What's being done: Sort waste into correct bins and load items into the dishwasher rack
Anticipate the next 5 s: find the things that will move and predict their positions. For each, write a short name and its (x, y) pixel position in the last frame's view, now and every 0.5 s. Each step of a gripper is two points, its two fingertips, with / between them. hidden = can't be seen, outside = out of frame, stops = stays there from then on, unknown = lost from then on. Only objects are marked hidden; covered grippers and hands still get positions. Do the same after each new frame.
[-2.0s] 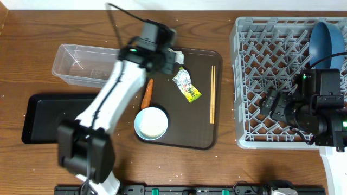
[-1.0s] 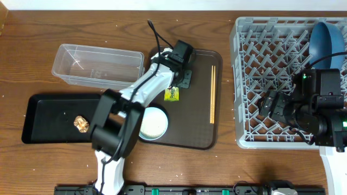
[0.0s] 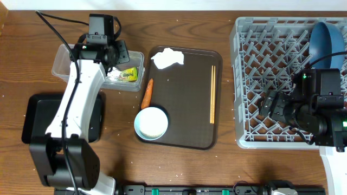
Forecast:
yellow-green foil wrapper: (123, 75) (120, 74) (118, 73) (118, 73) (118, 73) (118, 73) (120, 74) (119, 75) (117, 75) stops
crumpled white napkin: (168, 58) (168, 58) (168, 58) (172, 59) (175, 71) (164, 56) (129, 51) (120, 56) (118, 62) (117, 69) (117, 70)
robot's left gripper: (110, 55)/(123, 51) (148, 49)/(166, 53) (162, 54)/(178, 62) (165, 58)/(179, 65) (172, 72)/(172, 72) (163, 58)/(164, 59) (119, 55)/(121, 55) (112, 65)/(129, 65) (145, 89)/(166, 95) (148, 89)/(164, 93) (145, 94)/(158, 97)

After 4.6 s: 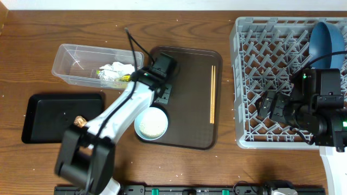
orange carrot: hidden hidden (159, 95) (138, 94) (105, 94) (86, 107) (84, 102) stops
brown food scrap: (81, 124) (81, 124) (81, 124) hidden hidden (81, 124) (73, 133) stops
robot's left gripper: (147, 90)/(161, 94) (148, 94)/(158, 96) (159, 95)/(163, 96) (153, 78)/(158, 79) (90, 90)/(94, 88) (69, 111)/(70, 107) (78, 107)/(84, 91) (155, 90)/(172, 93) (186, 99)/(202, 106) (191, 100)/(203, 106) (189, 103)/(201, 109)
robot's right gripper: (257, 103)/(287, 111) (257, 102)/(287, 111) (257, 102)/(287, 111) (257, 103)/(287, 111) (257, 104)/(287, 112) (257, 103)/(287, 112) (257, 103)/(287, 111) (258, 88)/(287, 96) (259, 93)/(288, 104) (259, 93)/(287, 104) (252, 96)/(277, 102)

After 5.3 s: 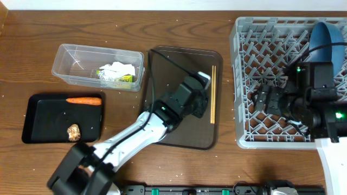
wooden chopstick: (211, 94) (211, 94) (211, 94) (210, 95) (205, 97) (201, 98) (199, 98) (199, 98) (199, 98) (209, 82) (245, 73)
robot's left gripper: (199, 93)/(209, 98) (190, 104)/(200, 108) (123, 100)/(145, 100) (104, 112)/(134, 109) stops
robot's right gripper: (254, 96)/(282, 103) (254, 95)/(277, 101) (205, 90)/(222, 90) (200, 98)/(211, 99) (204, 96)/(205, 96) (201, 95)/(201, 95) (248, 74)/(248, 74) (193, 99)/(205, 97) (199, 103)/(199, 103) (207, 90)/(207, 90) (254, 77)/(254, 77)

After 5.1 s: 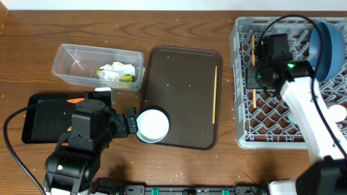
small light blue bowl: (152, 126) (152, 126) (152, 126) (152, 126) (152, 126) (152, 126) (152, 126) (152, 126) (152, 126) (152, 125) (139, 119)
wooden chopstick: (215, 95) (215, 95) (215, 95) (214, 95) (222, 82) (242, 68) (246, 76) (246, 80) (246, 85) stops
robot's left gripper: (104, 112)/(134, 109) (104, 112)/(134, 109) (104, 112)/(134, 109) (104, 112)/(134, 109) (104, 112)/(134, 109) (104, 112)/(134, 109) (104, 112)/(134, 109) (124, 114)/(150, 112) (160, 125)/(177, 129) (169, 130)/(169, 130) (167, 122)/(168, 122)
robot's right gripper: (253, 79)/(253, 79) (219, 85)/(225, 84) (207, 96)/(214, 96) (211, 100)/(214, 100) (210, 92)/(210, 92) (257, 74)/(257, 74) (241, 76)/(253, 76) (250, 80)/(273, 79) (248, 87)/(270, 89) stops

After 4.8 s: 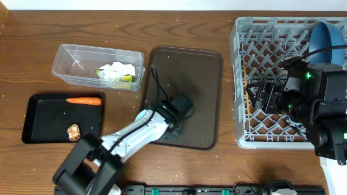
small light blue bowl: (151, 125) (121, 112) (76, 106) (68, 104) (63, 112) (64, 110) (65, 108) (68, 106) (72, 105) (86, 89) (151, 93)
white rice: hidden hidden (78, 113) (69, 122) (73, 125) stops
robot's left gripper: (165, 131)/(165, 131) (136, 109)/(137, 109) (86, 96)/(86, 96) (71, 97)/(71, 97) (66, 107)/(66, 107) (69, 106)/(69, 106) (68, 104)/(68, 104) (72, 102)/(72, 102) (76, 101)/(76, 101) (96, 89)/(96, 89) (164, 99)/(165, 100)
robot's right gripper: (247, 87)/(268, 89) (247, 87)/(268, 89) (247, 87)/(268, 89) (247, 88)/(268, 90) (247, 86)/(268, 88) (246, 86)/(267, 87) (246, 86)/(266, 88) (245, 86)/(266, 87) (245, 85)/(265, 87) (250, 84)/(272, 85) (261, 83)/(286, 87)

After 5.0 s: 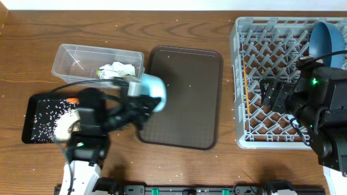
small light blue bowl: (151, 93) (199, 76) (242, 64) (256, 70) (246, 72) stops
robot's left gripper: (164, 99)/(165, 100) (212, 74)/(212, 75) (258, 59)/(258, 59) (263, 67)/(264, 66) (242, 55)/(251, 52) (217, 49)/(225, 43) (182, 53)/(197, 46) (108, 92)/(140, 94) (98, 95)/(132, 96) stops
robot's right gripper: (261, 83)/(286, 87) (276, 82)/(301, 90) (288, 88)/(313, 99) (287, 91)/(312, 103) (286, 92)/(311, 104) (285, 93)/(310, 105) (272, 91)/(298, 93) (256, 96)/(285, 92) (254, 102)/(282, 99) (239, 119)/(265, 95) (230, 133)/(251, 104)

